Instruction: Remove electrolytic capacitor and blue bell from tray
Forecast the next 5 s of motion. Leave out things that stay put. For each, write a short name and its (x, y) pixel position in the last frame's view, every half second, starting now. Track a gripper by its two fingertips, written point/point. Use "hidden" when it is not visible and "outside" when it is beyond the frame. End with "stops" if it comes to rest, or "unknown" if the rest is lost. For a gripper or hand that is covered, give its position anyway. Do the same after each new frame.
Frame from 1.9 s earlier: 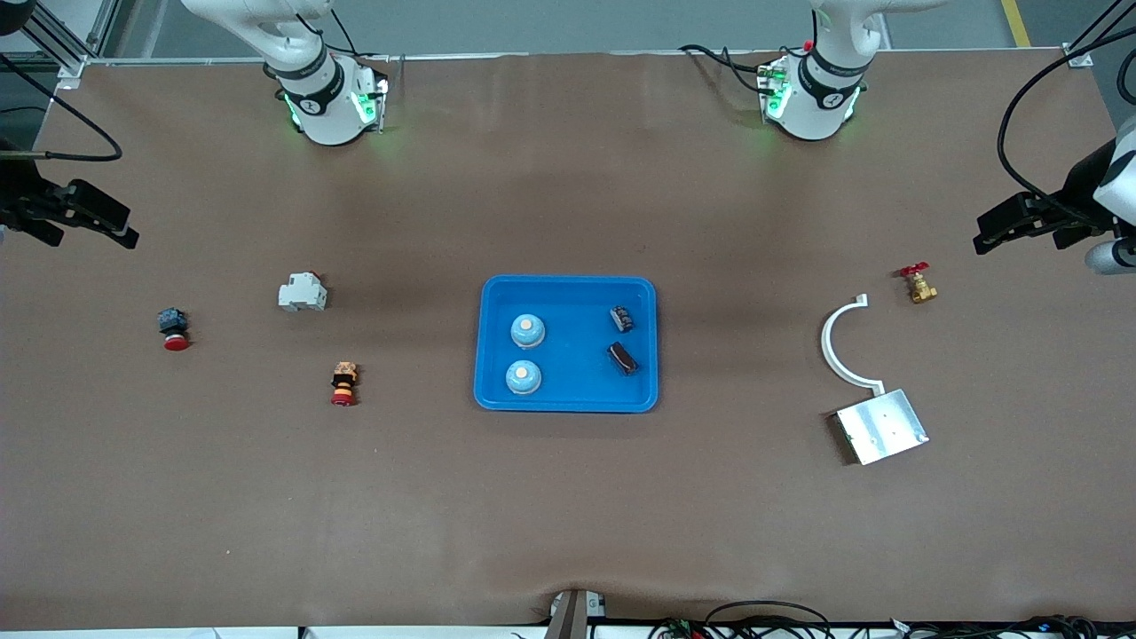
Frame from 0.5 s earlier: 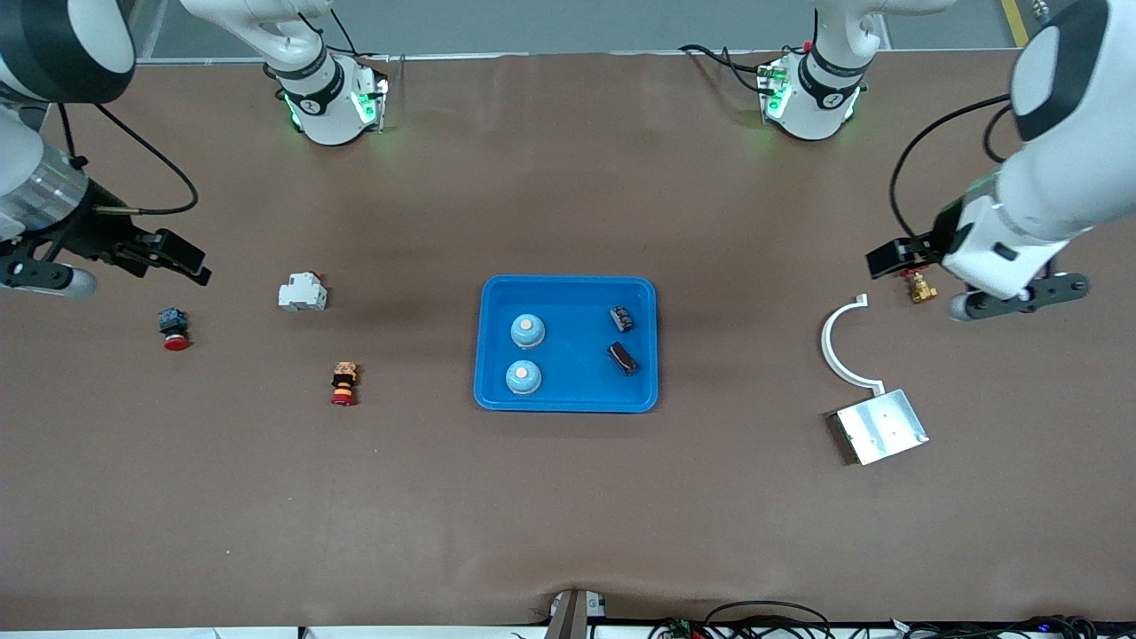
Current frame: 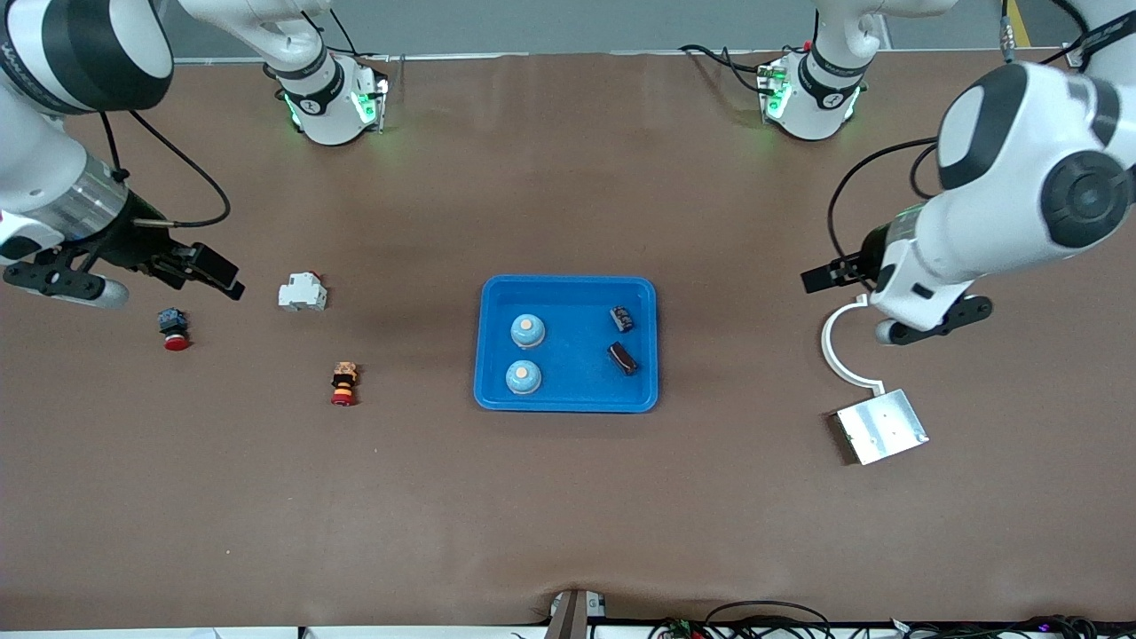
robot's left gripper: (806, 283)/(863, 265) (739, 311)/(788, 285) (671, 338)/(711, 304) (633, 340)/(669, 306) (618, 348)/(652, 316) (604, 344)/(638, 314) (602, 343)/(636, 314) (599, 340)/(632, 311) (597, 339)/(630, 309) (598, 339)/(631, 309) (603, 334)/(623, 316)
robot's right gripper: (186, 285)/(240, 295) (275, 299)/(324, 315) (351, 292)/(396, 315) (385, 325)/(426, 351) (423, 320)/(462, 348) (467, 316)/(503, 344) (491, 315)/(525, 343) (496, 320)/(530, 348) (507, 320)/(539, 347) stops

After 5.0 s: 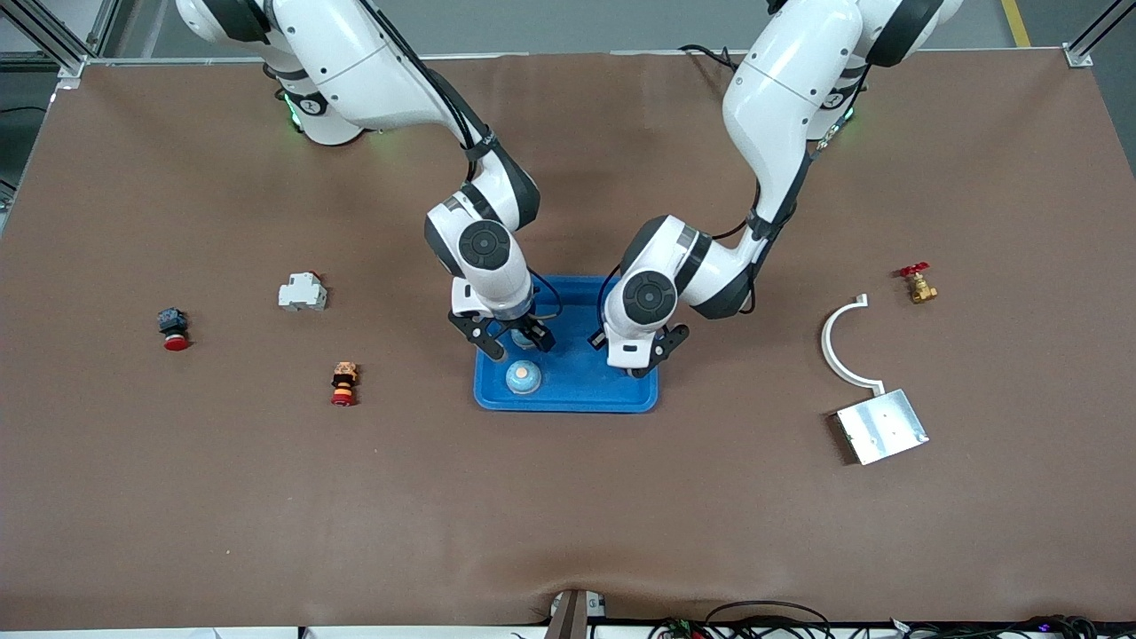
blue bell: (527, 330) (527, 330) (527, 330) (521, 333) (444, 328) (363, 327) (281, 329) (237, 323) (209, 312) (180, 301) (175, 298)
black electrolytic capacitor: hidden hidden hidden (669, 314) (758, 287) (882, 282) (919, 313) (913, 329) (897, 337) (881, 346) (873, 348)
robot's left gripper: (603, 334)/(623, 316) (607, 332)/(618, 321) (619, 332)/(631, 320) (669, 313)/(685, 302) (754, 291)/(773, 283) (876, 287)/(896, 282) (923, 317)/(942, 314) (901, 345)/(919, 343) (881, 351)/(898, 348) (874, 351)/(890, 349) (867, 349)/(883, 347)
robot's right gripper: (508, 318)/(541, 345) (514, 322)/(538, 343) (516, 325)/(538, 343) (511, 326)/(534, 346) (426, 324)/(455, 344) (341, 323)/(375, 340) (274, 330)/(310, 340) (164, 325)/(200, 327) (157, 322)/(192, 321) (161, 303)/(194, 300) (162, 301)/(194, 298)

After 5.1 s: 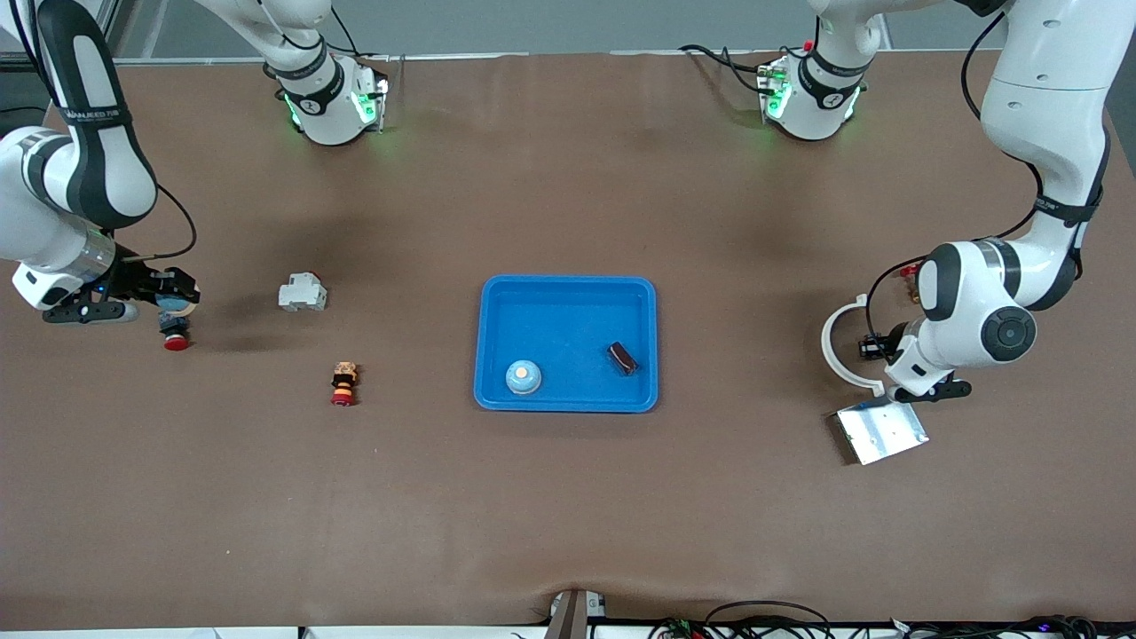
blue bell: (176, 298) (185, 304) (195, 307) (208, 310) (215, 311) stops
robot's left gripper: (866, 350)/(882, 348) (859, 352)/(890, 348) (864, 354)/(910, 348) (896, 337)/(947, 328) (881, 332)/(933, 315) (810, 327)/(860, 303) (741, 331)/(789, 303) (680, 352)/(723, 323) (639, 373)/(676, 342) (610, 376)/(645, 345) (603, 379)/(635, 349)
robot's right gripper: (163, 301)/(195, 298) (173, 304)/(204, 302) (183, 311)/(213, 309) (194, 311)/(224, 309) (202, 312)/(231, 310) (207, 314)/(236, 313) (210, 316)/(239, 315) (210, 317)/(239, 316) (203, 318)/(245, 316) (194, 319)/(236, 316) (189, 320)/(233, 316)

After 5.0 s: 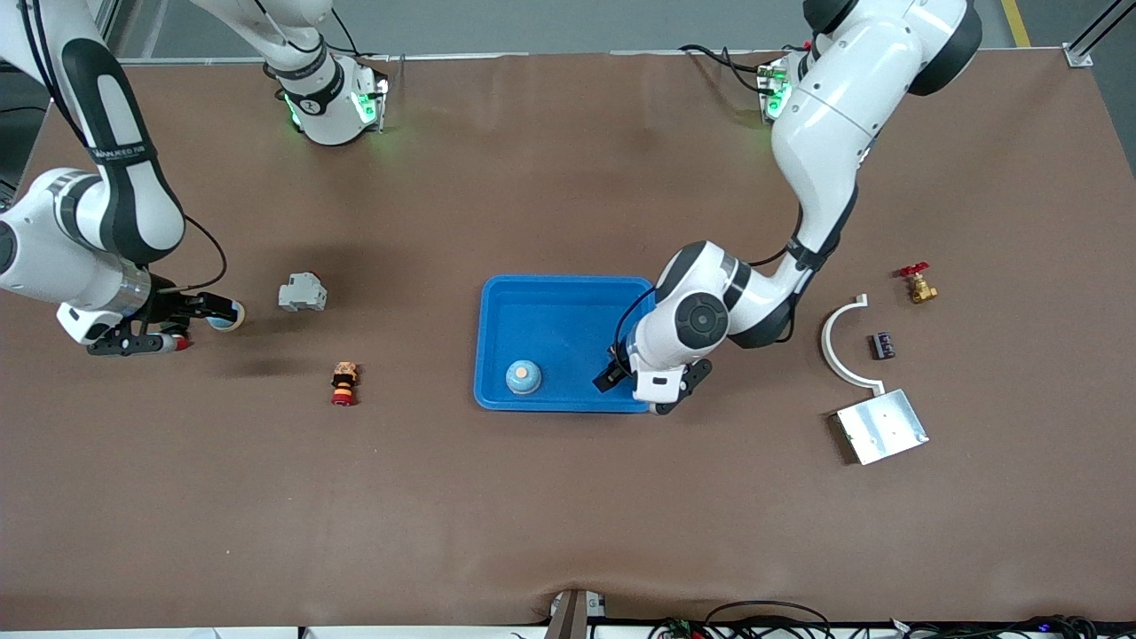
dark brown electrolytic capacitor: (623, 357) (623, 357) (619, 362) (610, 366) (628, 355) (685, 333) (771, 314) (808, 322) (803, 341) (800, 351) (796, 356)
robot's left gripper: (603, 379)/(635, 349) (599, 382)/(631, 352) (605, 385)/(629, 361) (605, 380)/(616, 369) (623, 371)/(635, 358) (685, 343)/(702, 334) (770, 320)/(789, 315) (819, 336)/(839, 332) (800, 354)/(817, 351) (799, 360)/(817, 357) (793, 366)/(810, 363)
robot's right gripper: (189, 320)/(233, 316) (185, 327)/(232, 325) (262, 329)/(311, 336) (342, 313)/(389, 331) (389, 313)/(432, 335) (435, 313)/(476, 338) (476, 318)/(515, 345) (498, 334)/(534, 362) (506, 339)/(540, 367) (514, 340)/(547, 368) (517, 344)/(551, 372)

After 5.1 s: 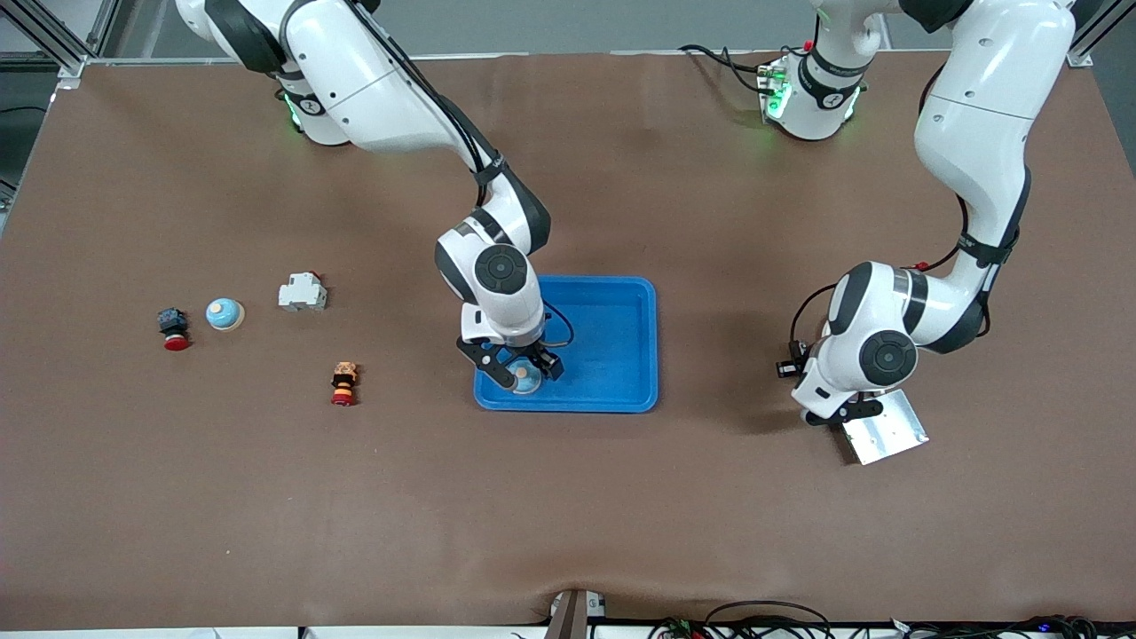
blue bell: (522, 376) (522, 376) (522, 376) (522, 376) (519, 378) (508, 381) (485, 379) (453, 373) (384, 367) (332, 366) (301, 365)
robot's left gripper: (793, 368)/(809, 365) (790, 371)/(812, 367) (783, 380)/(830, 371) (838, 372)/(888, 361) (946, 325)/(1003, 324) (994, 273)/(1055, 274) (998, 238)/(1063, 239) (997, 240)/(1065, 241) (1004, 252)/(1077, 246) (984, 275)/(1057, 271) (977, 281)/(1049, 278)
robot's right gripper: (514, 346)/(548, 374) (507, 358)/(540, 385) (505, 361)/(538, 389) (507, 364)/(538, 389) (510, 369)/(534, 388) (499, 368)/(522, 389) (487, 368)/(510, 391) (436, 364)/(464, 385) (359, 360)/(393, 376) (316, 359)/(349, 370) (281, 361)/(314, 366)

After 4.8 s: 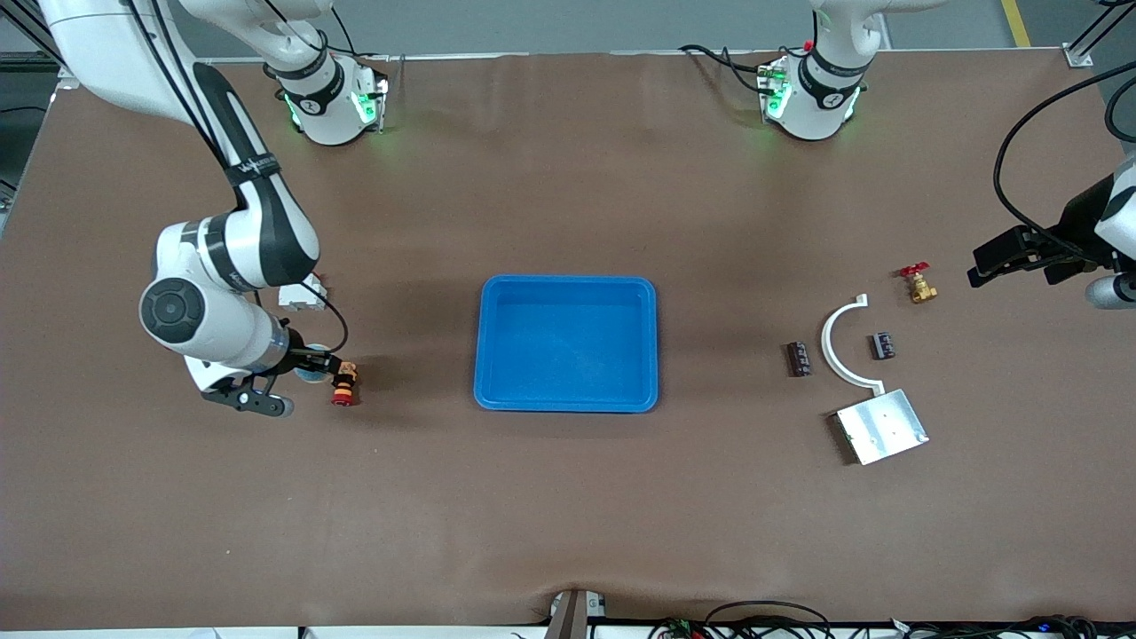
blue bell: (311, 366) (287, 364) (264, 363) (254, 363) (256, 365) (260, 366) stops
robot's right gripper: (298, 361)/(331, 368) (268, 362)/(301, 364) (256, 362)/(288, 362) (232, 364)/(264, 363) (243, 366)/(274, 365) (245, 366)/(276, 366) (253, 369)/(282, 370) (253, 369)/(283, 371) (246, 368)/(288, 370) (241, 369)/(284, 370) (212, 370)/(257, 371)

